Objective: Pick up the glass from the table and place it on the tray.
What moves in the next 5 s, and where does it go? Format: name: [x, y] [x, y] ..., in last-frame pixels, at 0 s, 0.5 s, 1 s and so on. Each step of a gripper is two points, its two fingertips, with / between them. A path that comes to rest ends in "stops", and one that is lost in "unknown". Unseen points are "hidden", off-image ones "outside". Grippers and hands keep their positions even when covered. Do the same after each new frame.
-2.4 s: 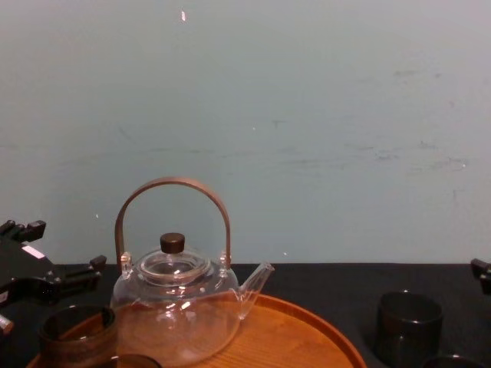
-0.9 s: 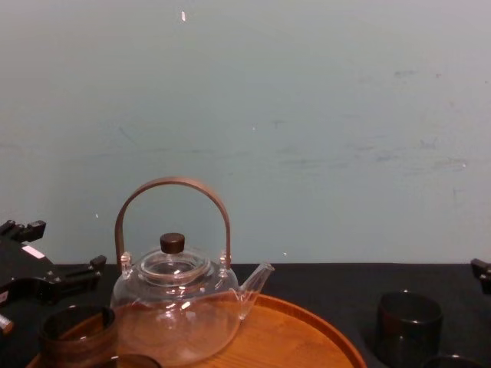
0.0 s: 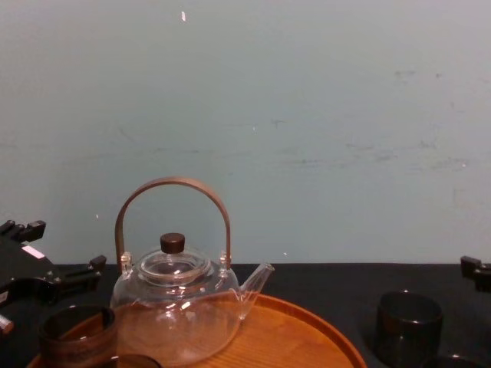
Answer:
brown tinted glass: [454, 363] [454, 363] [454, 363] [454, 363] [454, 363] [454, 363] [454, 363] [454, 363] [454, 363] [451, 361] [437, 350]
right gripper: [465, 266]/[489, 240] [465, 294]/[489, 263] [479, 341]/[489, 302] outside outside outside outside outside outside outside outside

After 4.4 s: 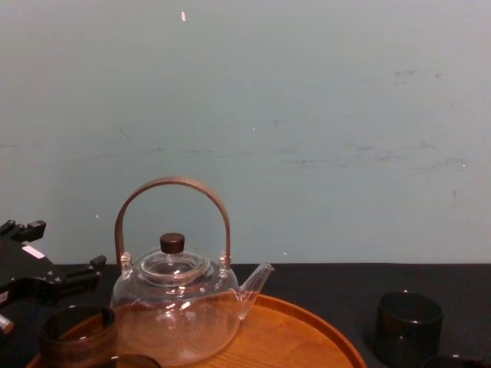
brown tinted glass: [454, 363] [440, 352] [411, 338] [327, 320] [268, 334] [260, 355] [256, 362] stops
right gripper: outside outside [386, 349]/[411, 304] [302, 327]/[333, 280] [246, 348]/[276, 298] [246, 366]/[267, 333] [247, 366]/[266, 356] [247, 366]/[265, 363] [247, 366]/[267, 362] [254, 366]/[276, 359] [272, 366]/[298, 353]

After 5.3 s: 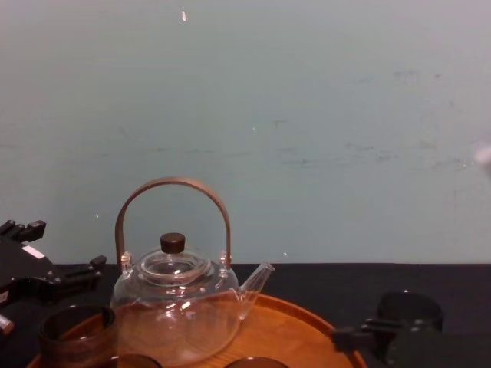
brown tinted glass: [409, 330] [409, 330] [409, 330] [409, 330] [409, 330] [409, 330] [409, 330] [409, 330] [409, 329] [409, 329] [411, 307]
right gripper: [305, 366]/[337, 340] [383, 340]/[420, 295] [433, 294]/[480, 267] [422, 304]/[469, 278] [411, 314]/[458, 290] [400, 324]/[447, 301] [392, 325]/[438, 302] [384, 325]/[429, 302] [379, 325]/[424, 303] [381, 324]/[424, 303] [381, 304]/[426, 281]

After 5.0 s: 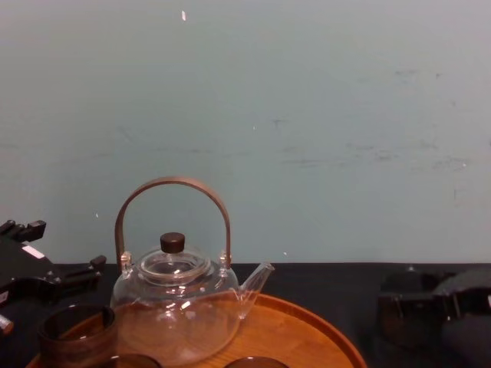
brown tinted glass: [411, 307] [372, 310] [332, 314] [292, 317] [295, 332] [297, 335] stops
right gripper: [381, 304]/[426, 281] [343, 309]/[384, 282] [305, 313]/[342, 282] [266, 317]/[301, 283] [269, 337]/[304, 302] [269, 341]/[305, 305] [271, 351]/[309, 312] [272, 347]/[310, 308] [307, 345]/[340, 304] [361, 320]/[400, 281] [410, 299]/[458, 263]

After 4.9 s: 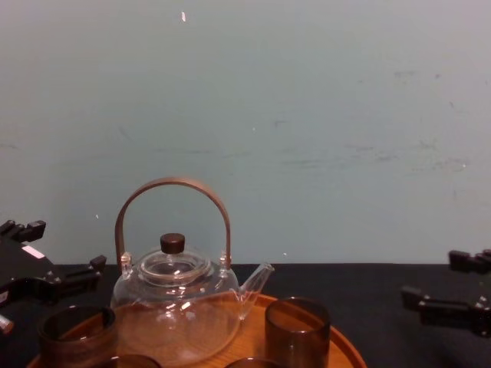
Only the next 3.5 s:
right gripper: [406, 297]/[453, 260] [426, 307]/[479, 277] [430, 308]/[485, 280] stops

